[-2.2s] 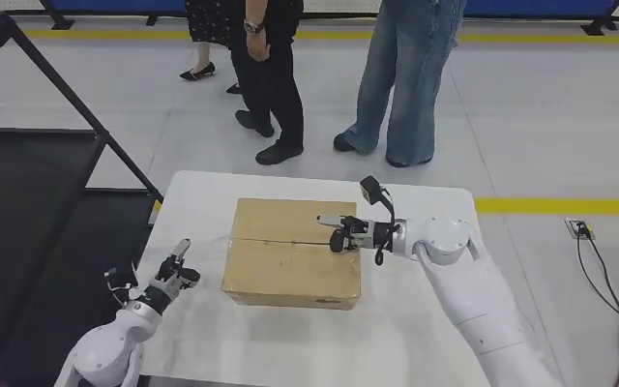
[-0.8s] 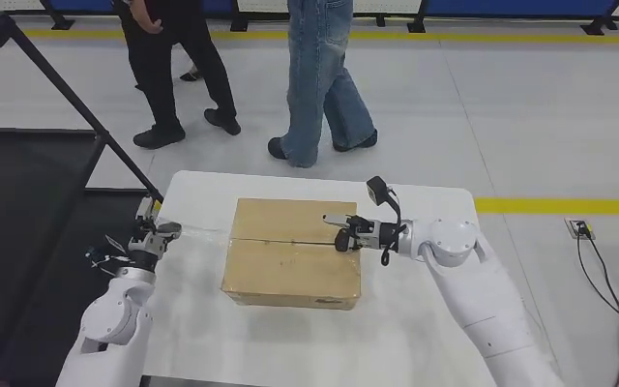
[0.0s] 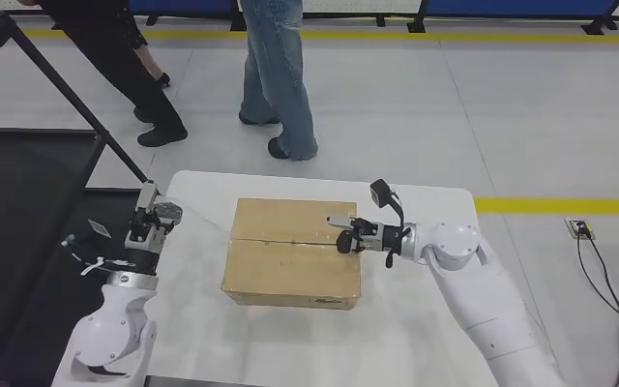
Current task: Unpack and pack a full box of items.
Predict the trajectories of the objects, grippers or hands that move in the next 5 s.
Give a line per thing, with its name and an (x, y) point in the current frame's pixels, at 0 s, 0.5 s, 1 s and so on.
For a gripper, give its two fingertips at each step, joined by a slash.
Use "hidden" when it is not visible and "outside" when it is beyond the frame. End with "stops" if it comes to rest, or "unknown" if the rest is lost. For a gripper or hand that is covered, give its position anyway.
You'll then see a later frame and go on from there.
clear packing tape strip: (193, 216) (208, 213) (220, 210) (233, 212) (242, 215) (242, 214) (248, 207) (252, 204) (256, 203) (258, 201) (263, 203)
robot's left gripper: (171, 207)/(150, 182) (191, 199)/(189, 178) (224, 202)/(240, 188) (251, 203)/(279, 192) (260, 212)/(294, 203) (254, 210)/(280, 193) (265, 201)/(305, 197) (269, 198)/(312, 197) (274, 195)/(320, 197) (274, 194)/(321, 196) (279, 198)/(331, 208)
robot's right gripper: (329, 217)/(340, 242) (330, 221)/(341, 246) (331, 222)/(341, 247) (332, 223)/(341, 248) (333, 222)/(341, 248) (332, 218)/(341, 245) (334, 220)/(343, 247) (335, 220)/(343, 247) (335, 221)/(343, 248) (334, 221)/(342, 248) (341, 220)/(346, 245)

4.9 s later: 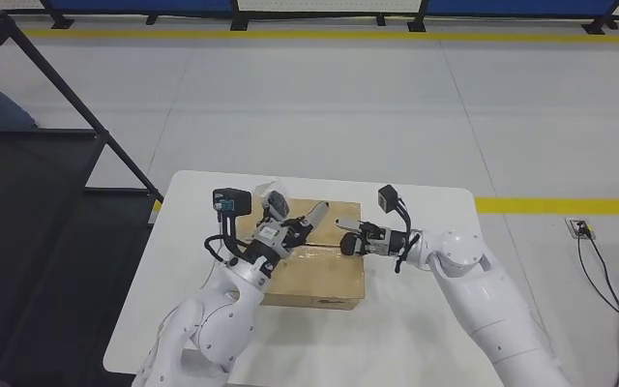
clear packing tape strip: (262, 202) (267, 205) (274, 207) (280, 207) (290, 221) (293, 238) stops
robot's left gripper: (277, 196)/(329, 205) (283, 200)/(336, 213) (298, 205)/(353, 222) (314, 210)/(369, 230) (326, 218)/(380, 240) (335, 223)/(389, 247) (342, 226)/(397, 253) (350, 222)/(406, 248) (359, 220)/(418, 250) (323, 201)/(385, 230) (154, 219)/(174, 208)
robot's right gripper: (338, 220)/(344, 245) (355, 220)/(355, 242) (385, 226)/(376, 248) (399, 230)/(386, 253) (405, 231)/(391, 253) (409, 231)/(393, 254) (409, 231)/(393, 254) (412, 232)/(395, 255) (414, 229)/(396, 252) (424, 225)/(401, 239) (408, 230)/(393, 235)

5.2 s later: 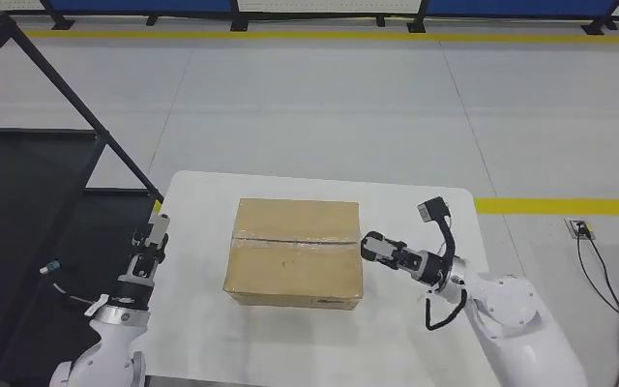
robot's left gripper: (152, 230)/(165, 217) (149, 234)/(157, 222) (147, 233)/(153, 221) (153, 233)/(161, 222) (161, 235)/(172, 225) (155, 237)/(166, 226) (138, 240)/(145, 227) (128, 248)/(130, 232) (129, 254)/(128, 239) (130, 261)/(125, 247) (129, 264)/(123, 249)
robot's right gripper: (366, 242)/(364, 242) (299, 240)/(328, 235) (311, 220)/(347, 221) (338, 217)/(372, 223) (364, 215)/(392, 226) (346, 225)/(359, 244) (324, 223)/(342, 242) (294, 217)/(315, 239) (262, 219)/(285, 242) (240, 208)/(261, 236) (223, 219)/(249, 246)

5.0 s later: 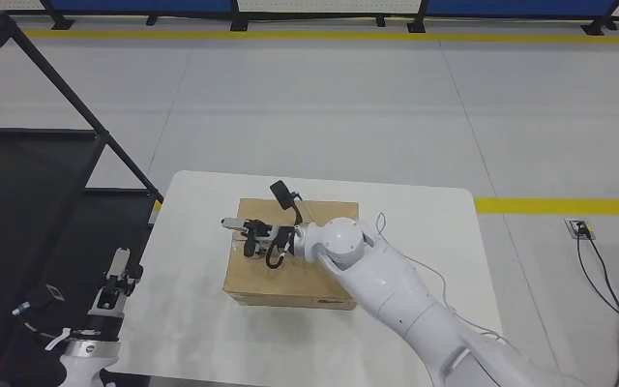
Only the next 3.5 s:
robot's left gripper: (129, 264)/(123, 249) (140, 258)/(137, 244) (150, 254)/(151, 239) (156, 251)/(160, 236) (164, 246)/(170, 232) (168, 245)/(175, 230) (168, 246)/(177, 230) (160, 242)/(165, 225)
robot's right gripper: (223, 219)/(249, 246) (244, 219)/(268, 241) (270, 223)/(293, 243) (304, 219)/(325, 242) (342, 214)/(354, 240) (358, 217)/(365, 246) (350, 223)/(358, 253) (399, 194)/(390, 223)

